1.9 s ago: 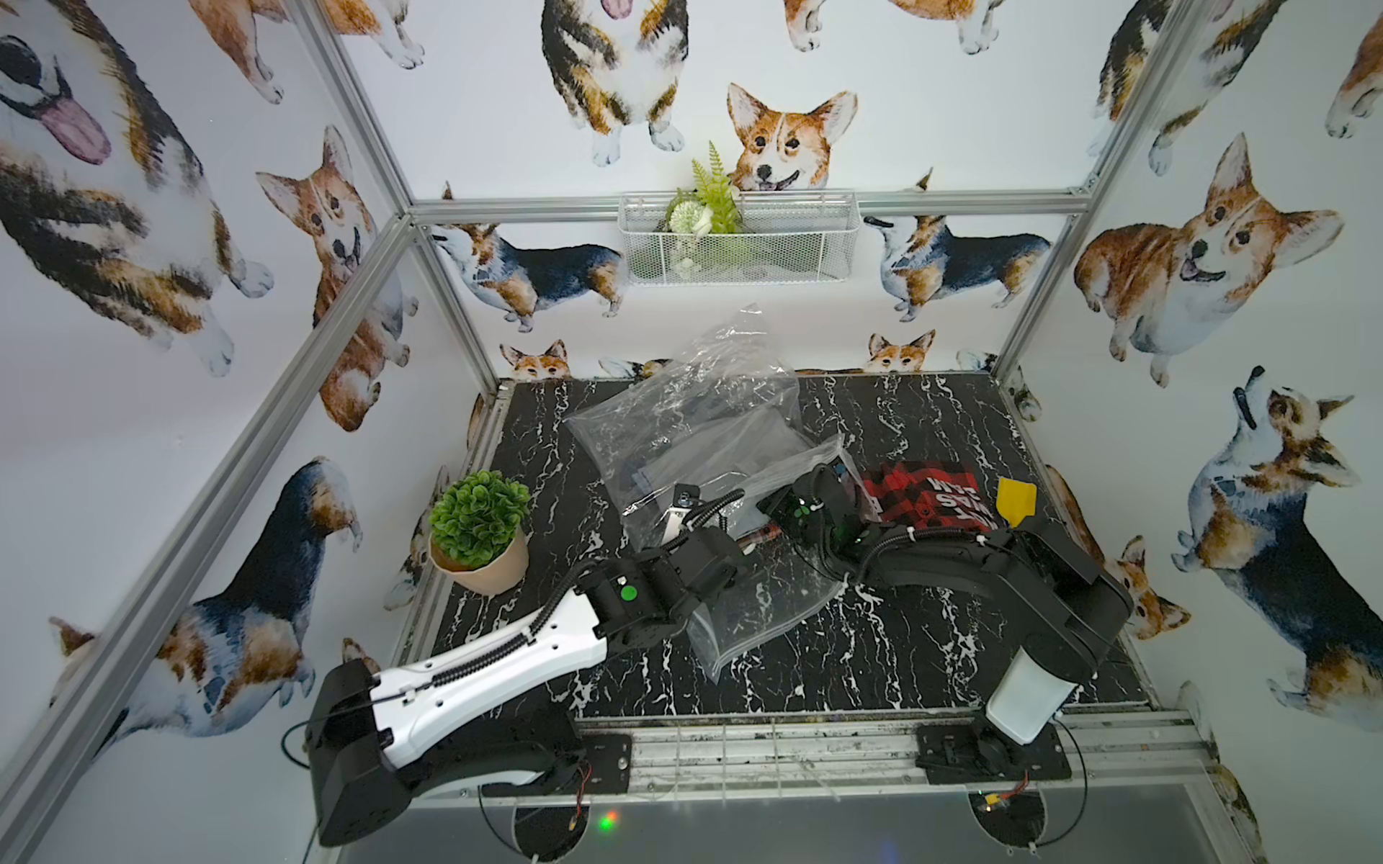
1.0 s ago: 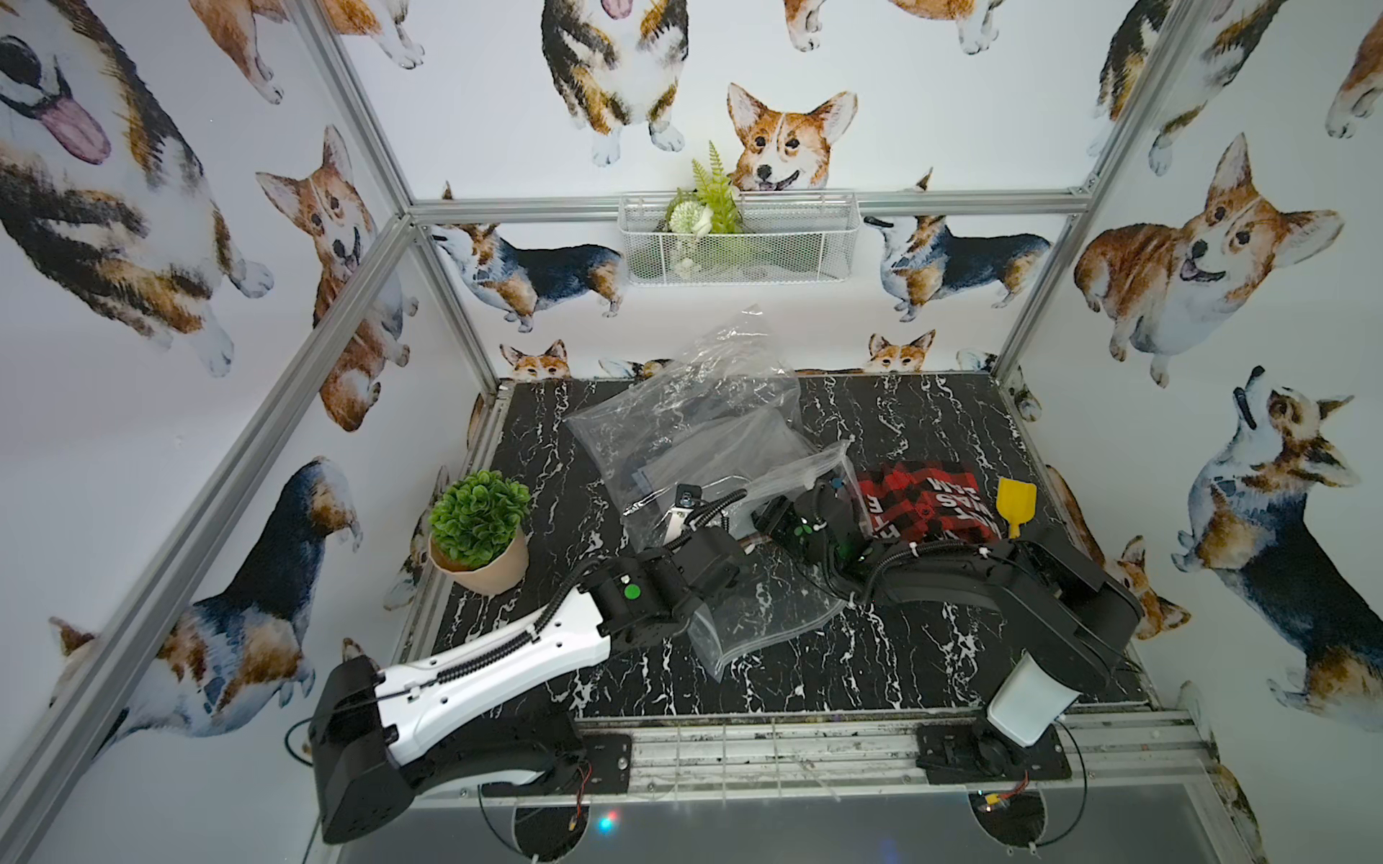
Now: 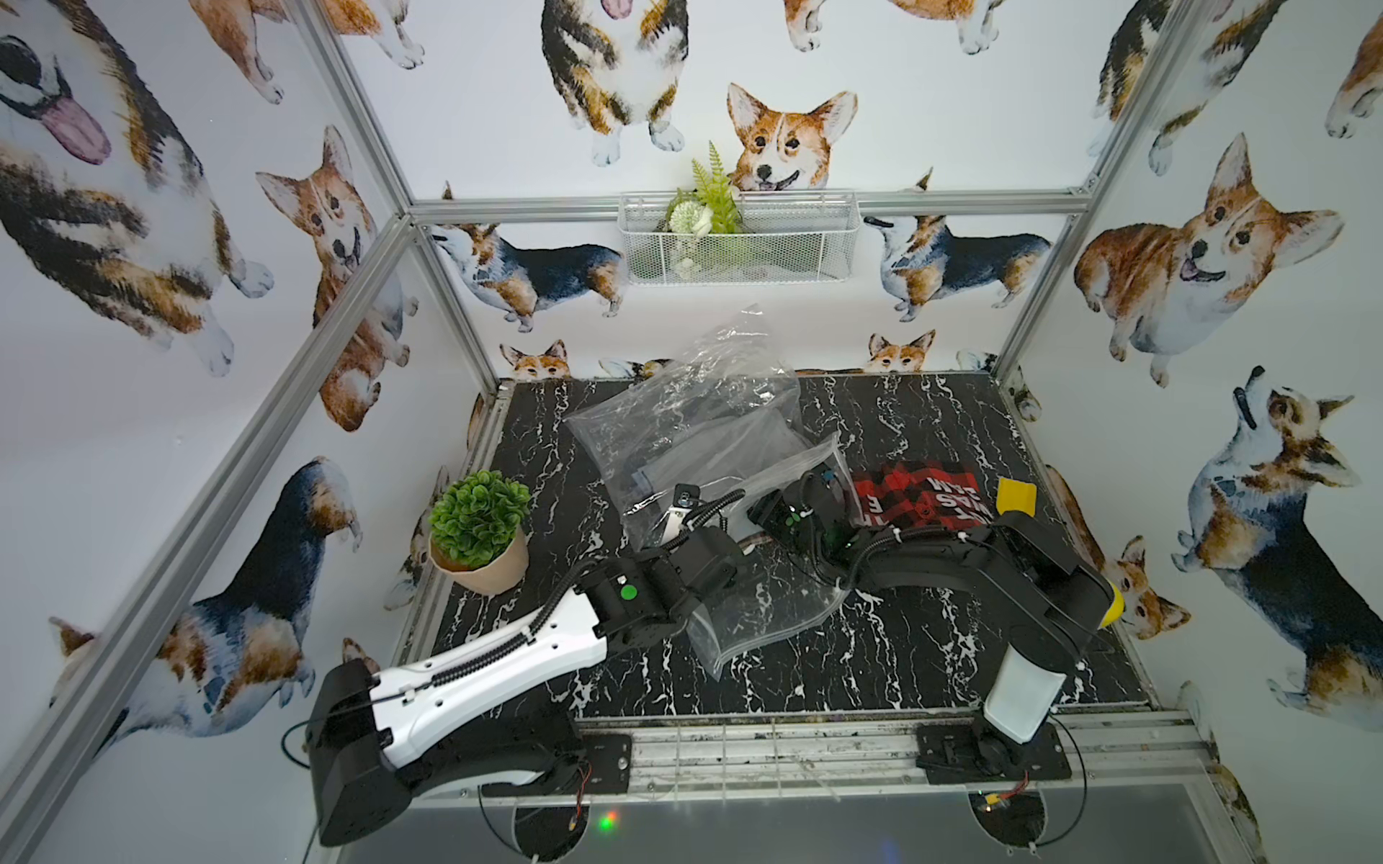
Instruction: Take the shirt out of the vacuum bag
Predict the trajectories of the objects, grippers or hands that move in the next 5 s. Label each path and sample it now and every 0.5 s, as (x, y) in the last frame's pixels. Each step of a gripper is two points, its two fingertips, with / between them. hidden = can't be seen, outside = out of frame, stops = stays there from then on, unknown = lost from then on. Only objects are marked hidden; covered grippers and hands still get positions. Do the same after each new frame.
light gray shirt: (724, 469) (718, 466) (712, 463) (711, 467) (735, 499) (765, 530) (827, 546) (893, 511) (898, 484) (902, 457) (907, 495)
right gripper: (746, 514)/(758, 501) (744, 507)/(755, 496) (742, 500)/(751, 492) (743, 497)/(749, 491) (753, 508)/(758, 502) (774, 517)/(778, 512) (847, 510)/(852, 503) (926, 462)/(932, 456) (930, 441)/(936, 434) (935, 419)/(939, 413) (925, 496)/(931, 490)

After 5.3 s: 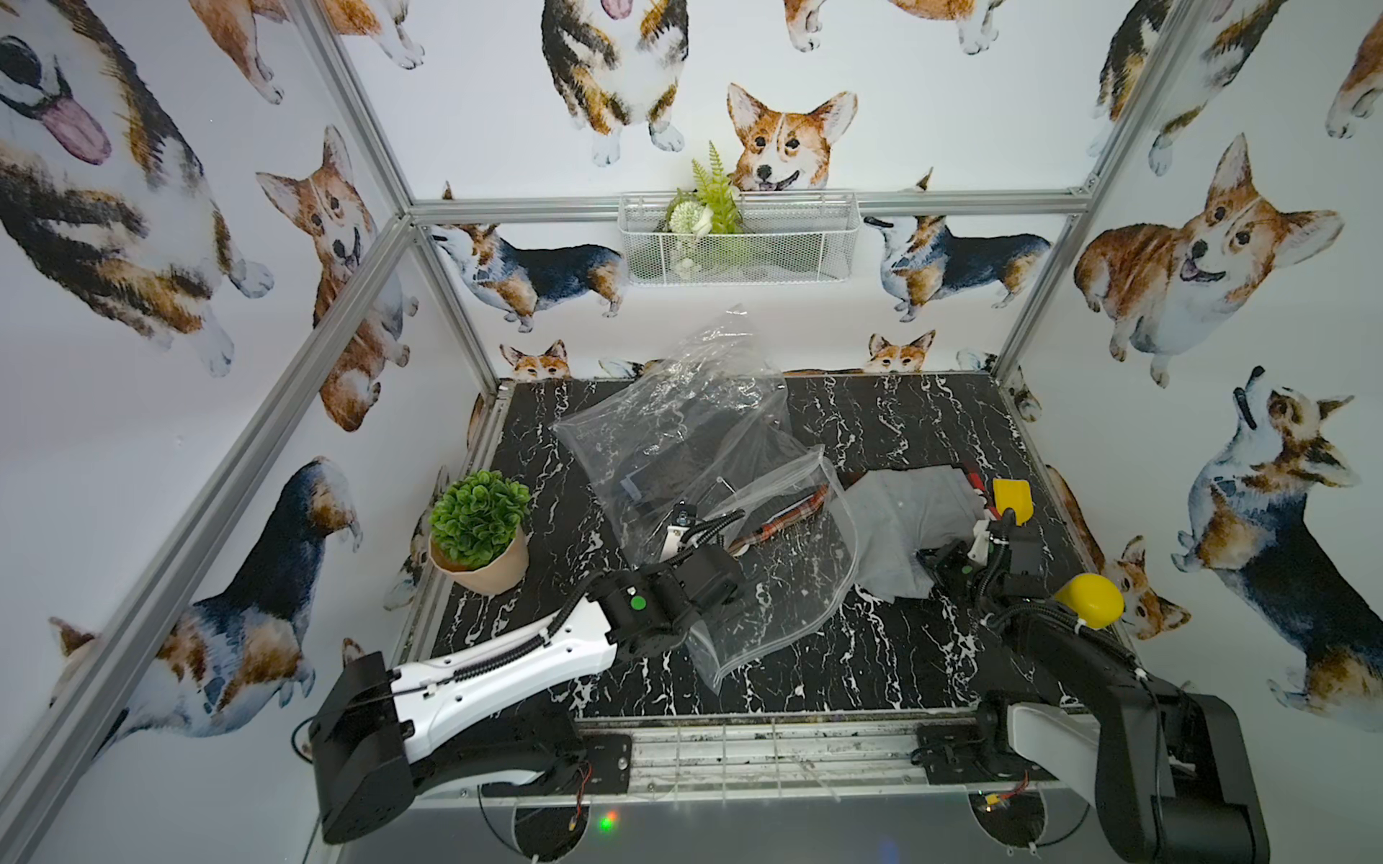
left gripper: (724, 534)/(733, 540) (724, 531)/(733, 538) (716, 522)/(725, 528) (708, 512)/(717, 519) (699, 510)/(708, 517) (694, 516)/(702, 523) (694, 521)/(702, 527) (694, 525)/(703, 532) stops
right gripper: (916, 557)/(925, 551) (942, 495)/(944, 475) (877, 510)/(883, 489) (811, 524)/(822, 503) (765, 528)/(779, 508) (745, 524)/(759, 507) (736, 519)/(751, 504) (735, 515)/(750, 501) (737, 509)/(748, 498) stops

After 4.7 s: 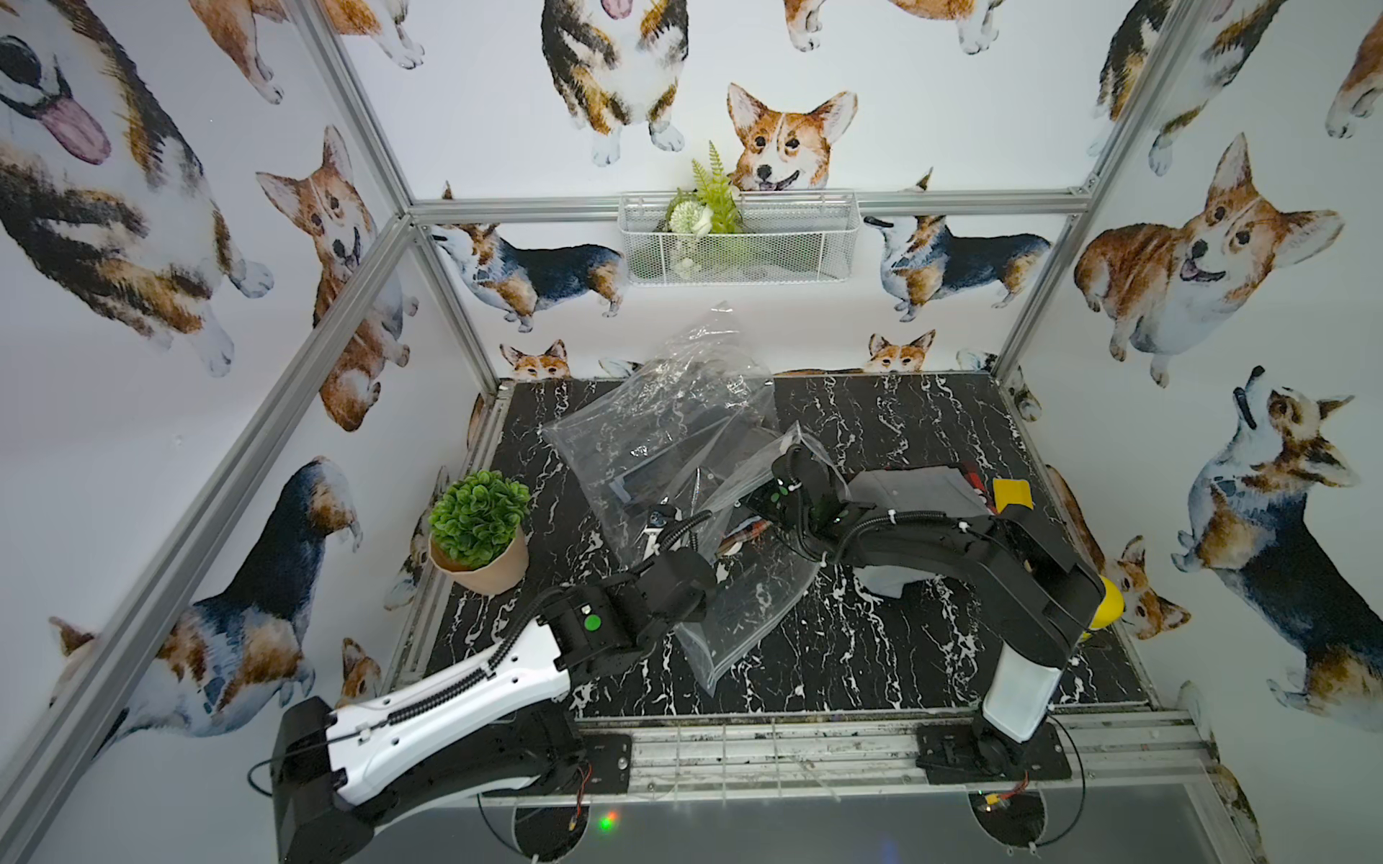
dark gray pinstriped shirt: (696, 462) (718, 490) (745, 522) (783, 541) (842, 536) (947, 507) (984, 484) (965, 472) (922, 462) (908, 491) (913, 509)
right gripper: (739, 501)/(746, 495) (747, 514)/(754, 507) (758, 519)/(765, 513) (805, 520)/(811, 513) (878, 510)/(885, 504) (982, 489)/(989, 483) (1008, 465)/(1015, 458) (985, 436)/(991, 429) (953, 419)/(960, 413) (934, 483)/(941, 476) (935, 546)/(943, 537)

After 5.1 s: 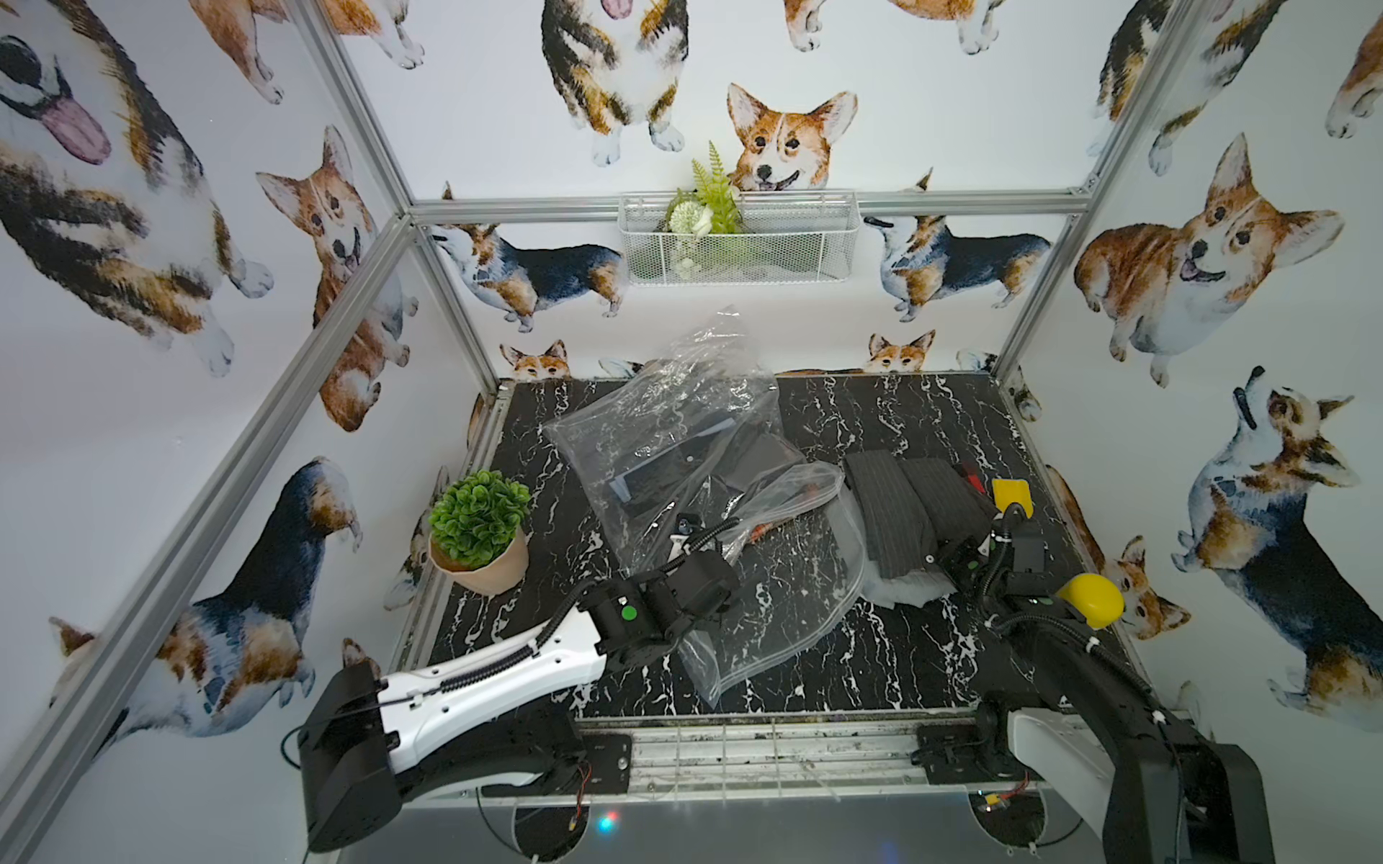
left gripper: (724, 538)/(733, 544) (716, 535)/(725, 541) (712, 534)/(720, 540) (707, 531)/(715, 538) (702, 531)/(711, 538) (692, 531)/(701, 538) (677, 531)/(686, 538) stops
right gripper: (936, 557)/(944, 549) (954, 520)/(964, 501) (938, 489)/(958, 467) (886, 499)/(912, 480) (907, 478)/(939, 461) (844, 517)/(865, 500) (743, 539)/(760, 525) (720, 552)/(737, 536) (719, 546)/(735, 528) (724, 536)/(739, 516) (726, 535)/(741, 516)

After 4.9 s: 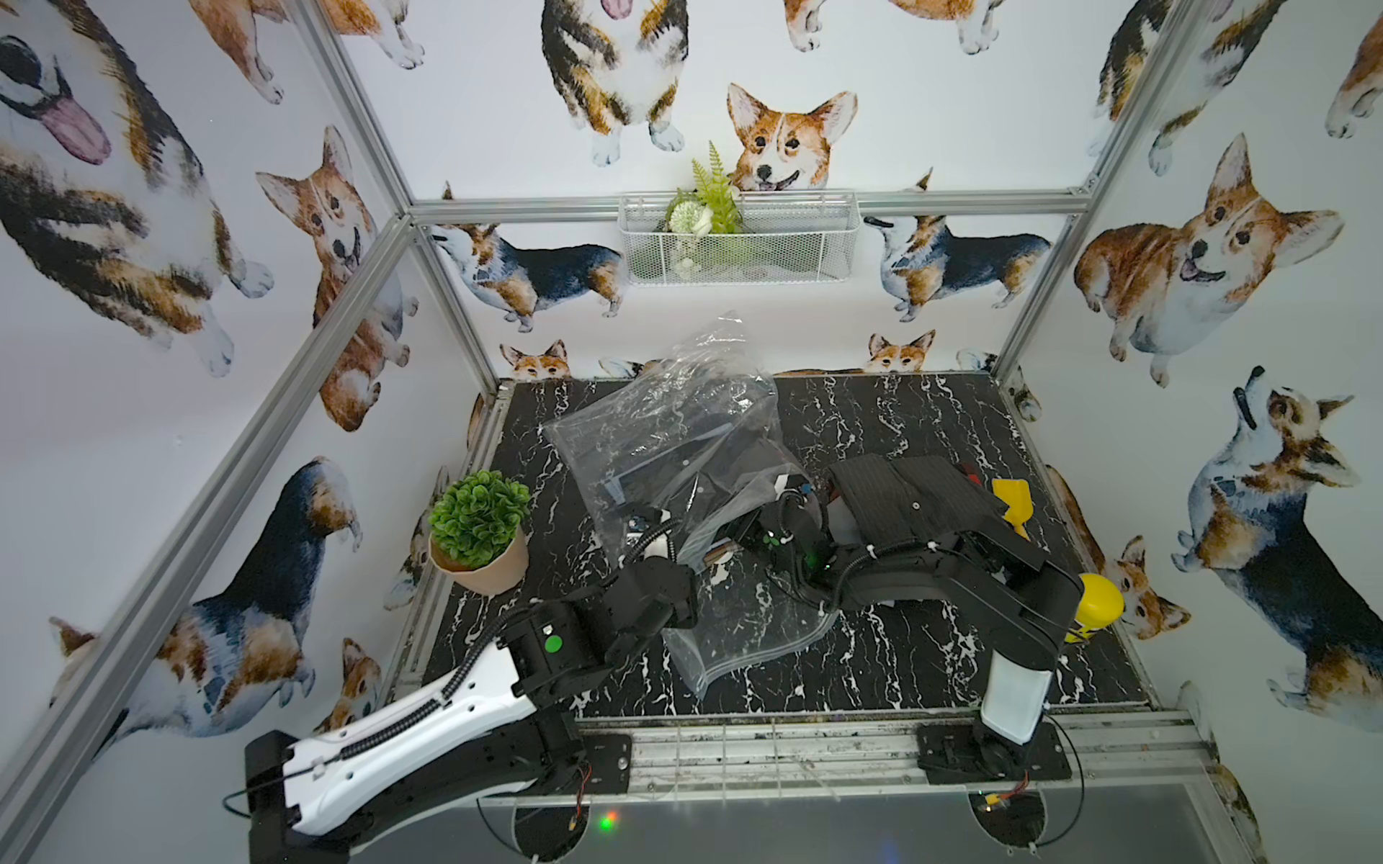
clear vacuum bag: (687, 495) (685, 492) (683, 491) (681, 490) (676, 489) (669, 487) (663, 486) (657, 486) (652, 486) stops
black button-up shirt: (691, 475) (689, 473) (689, 473) (688, 473) (680, 471) (671, 471) (663, 471) (657, 472) (650, 473) (644, 475) (649, 486)
light blue shirt: (683, 477) (681, 475) (681, 475) (679, 475) (672, 473) (664, 473) (657, 473) (650, 474) (644, 476) (637, 477) (632, 482)
right gripper: (726, 536)/(741, 516) (726, 534)/(741, 514) (726, 534)/(741, 514) (726, 532)/(741, 512) (726, 523)/(741, 505) (722, 521)/(737, 502) (718, 518)/(733, 499) (713, 513)/(728, 494) (709, 510)/(722, 493) (705, 508)/(715, 492) (707, 508)/(714, 501)

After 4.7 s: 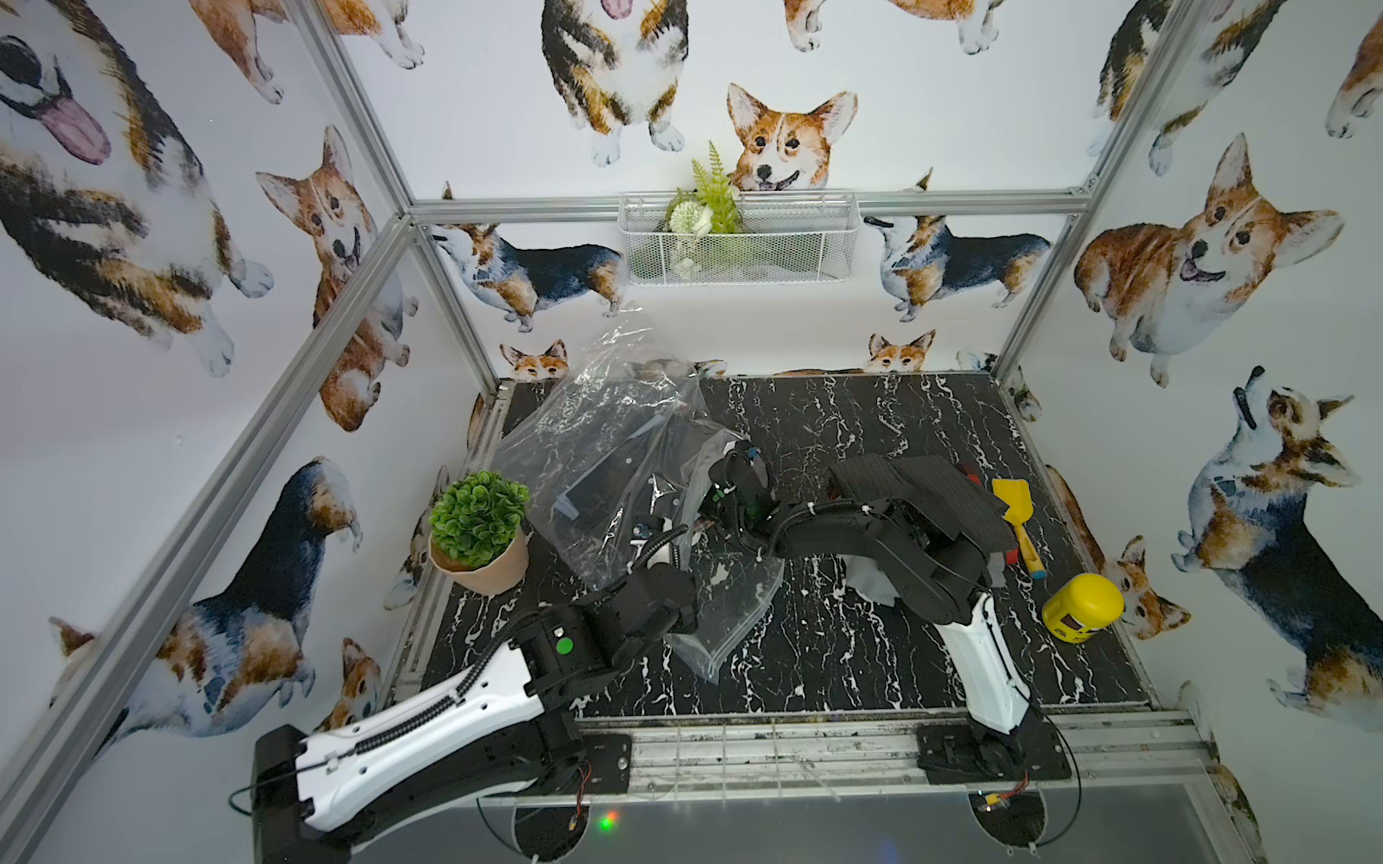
black button-up shirt: (633, 477) (656, 490) (683, 507) (726, 543) (782, 542) (877, 501) (889, 465) (902, 487) (910, 514) stops
right gripper: (700, 503)/(707, 497) (711, 510)/(717, 504) (724, 520)/(730, 513) (752, 531)/(759, 524) (803, 511)/(810, 505) (912, 477)/(918, 471) (934, 426)/(941, 420) (941, 483)/(948, 476) (949, 536)/(959, 525) (958, 531)/(975, 514) (963, 517)/(987, 499)

